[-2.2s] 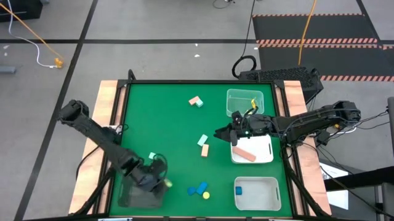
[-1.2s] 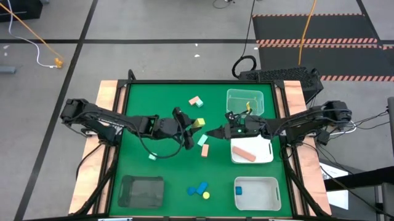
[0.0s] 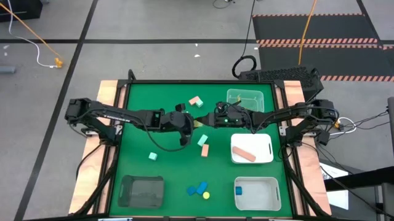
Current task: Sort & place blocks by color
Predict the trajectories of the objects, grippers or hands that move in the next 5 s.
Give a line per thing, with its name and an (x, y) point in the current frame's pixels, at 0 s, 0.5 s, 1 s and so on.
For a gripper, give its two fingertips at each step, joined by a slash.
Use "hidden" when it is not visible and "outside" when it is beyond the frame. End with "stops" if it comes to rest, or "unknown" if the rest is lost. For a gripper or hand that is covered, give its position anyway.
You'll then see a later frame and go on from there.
yellow arch block: (198, 123) hidden hidden hidden hidden hidden hidden (239, 109) (236, 107) stops
robot's left gripper: (197, 122)/(198, 127) (202, 119)/(202, 124) (202, 117)/(202, 123) (203, 120)/(204, 125) (203, 120)/(205, 127) (187, 117)/(191, 124) (183, 117)/(187, 124) (187, 117)/(192, 122) (188, 124)/(194, 128) (185, 139)/(190, 143) (151, 148)/(158, 152)
robot's right gripper: (195, 119)/(199, 120) (197, 122)/(200, 123) (198, 127)/(201, 127) (198, 126)/(201, 126) (200, 125)/(202, 125) (208, 112)/(210, 112) (240, 101)/(243, 101) (240, 101)/(246, 101) (234, 104)/(240, 100) (232, 106)/(236, 100) (232, 106)/(236, 100)

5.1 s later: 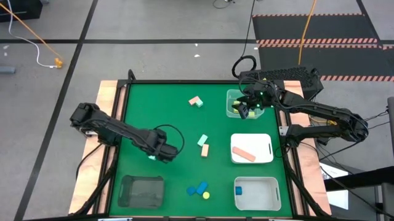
mint cube: (153, 156) hidden hidden hidden (181, 159) (157, 203) hidden hidden hidden (141, 192) (141, 192)
robot's left gripper: (149, 148)/(157, 153) (148, 153)/(158, 158) (151, 155)/(155, 158) (162, 154)/(166, 156) (180, 157)/(183, 163) (157, 203)/(158, 209) (140, 204)/(143, 210) (137, 190)/(142, 195) (139, 190)/(145, 198) (156, 176)/(161, 185) (168, 156)/(172, 165)
robot's right gripper: (232, 106)/(236, 100) (232, 105)/(236, 100) (231, 105)/(236, 101) (231, 105)/(236, 101) (231, 105)/(236, 100) (231, 105)/(236, 101) (225, 110)/(228, 104) (219, 120)/(220, 112) (211, 126)/(212, 118) (207, 127)/(208, 118) (212, 129)/(213, 120)

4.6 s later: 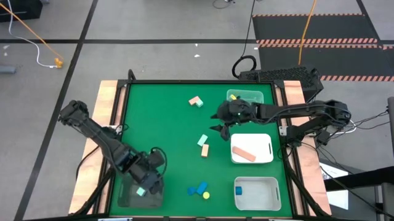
pink rectangular block: (205, 150) (205, 150) (205, 150) (205, 150) hidden hidden hidden hidden (213, 136) stops
long pink block: (244, 154) (244, 154) (244, 154) (244, 154) (244, 154) (244, 154) (247, 154) (252, 154) (257, 153) stops
robot's left gripper: (158, 173)/(163, 181) (169, 152)/(173, 162) (173, 140)/(177, 149) (172, 138)/(175, 147) (171, 135)/(172, 145) (169, 133)/(170, 143) (169, 133)/(170, 143) (174, 129)/(176, 139) (192, 132)/(195, 141) (196, 133)/(203, 139) (198, 135)/(204, 141)
robot's right gripper: (209, 128)/(210, 119) (211, 131)/(212, 121) (206, 141)/(206, 131) (205, 151)/(201, 143) (206, 159)/(200, 154) (204, 154)/(199, 149) (211, 150)/(205, 146) (208, 138)/(205, 131) (209, 121)/(211, 113) (225, 112)/(229, 106) (228, 122)/(231, 115)

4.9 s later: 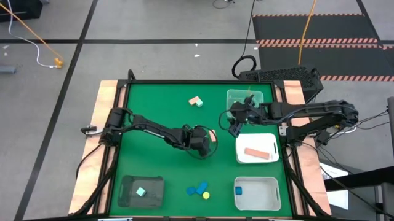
mint rectangular block: hidden hidden hidden (202, 130) (188, 149) (163, 176) hidden hidden hidden (151, 190) (151, 190)
robot's left gripper: (198, 135)/(204, 141) (199, 138)/(202, 141) (201, 129)/(204, 133) (200, 127)/(203, 132) (190, 145)/(191, 151) (152, 182)/(153, 187) (141, 190)/(143, 196) (143, 191)/(144, 198) (143, 187)/(146, 197) (147, 160)/(151, 170) (153, 137)/(157, 146)
robot's right gripper: (227, 119)/(231, 113) (230, 124)/(234, 118) (222, 118)/(227, 114) (214, 112)/(218, 109) (216, 110)/(221, 108) (216, 120)/(220, 118) (217, 121)/(220, 119) (217, 120)/(219, 119) (216, 120)/(218, 119) (217, 122)/(221, 119) (210, 132)/(214, 128)

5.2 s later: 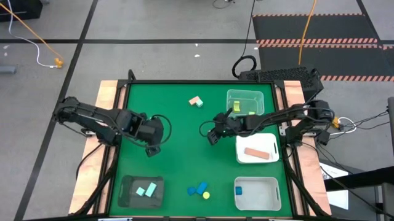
pink rectangular block: hidden hidden hidden hidden (213, 133) (218, 115) (228, 114) (240, 128) hidden hidden (258, 157)
robot's left gripper: (154, 133)/(158, 142) (154, 127)/(156, 138) (154, 122)/(154, 132) (154, 120)/(155, 130) (159, 120)/(161, 129) (180, 116)/(184, 125) (195, 110)/(200, 119) (205, 114)/(210, 123) (206, 113)/(211, 121) (202, 108)/(208, 115) (196, 99)/(203, 105)
robot's right gripper: (208, 133)/(213, 130) (209, 132)/(214, 128) (208, 135)/(214, 131) (209, 135)/(212, 133) (203, 129)/(206, 127) (213, 110)/(215, 108) (222, 108)/(223, 106) (232, 127)/(232, 123) (253, 152)/(254, 149) (250, 157)/(253, 153) (245, 156)/(248, 151)

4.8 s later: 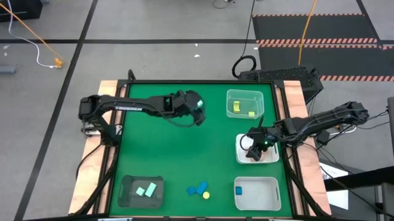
mint cube: (199, 103) (199, 103) (199, 103) hidden hidden (206, 103) (211, 109) hidden hidden hidden (147, 202)
robot's left gripper: (198, 102)/(204, 109) (194, 99)/(201, 104) (194, 99)/(201, 104) (194, 100)/(199, 106) (195, 100)/(197, 104) (205, 104)/(207, 109) (209, 107)/(212, 112) (191, 146)/(192, 151) (148, 182)/(150, 187) (138, 192)/(140, 199) (140, 185)/(145, 197)
robot's right gripper: (246, 157)/(250, 152) (243, 153)/(247, 148) (240, 148)/(244, 145) (238, 144)/(242, 141) (237, 140)/(241, 137) (229, 127)/(232, 126) (227, 115)/(229, 114) (224, 112)/(227, 110) (213, 113)/(216, 108) (210, 119)/(213, 113) (210, 118)/(211, 113)

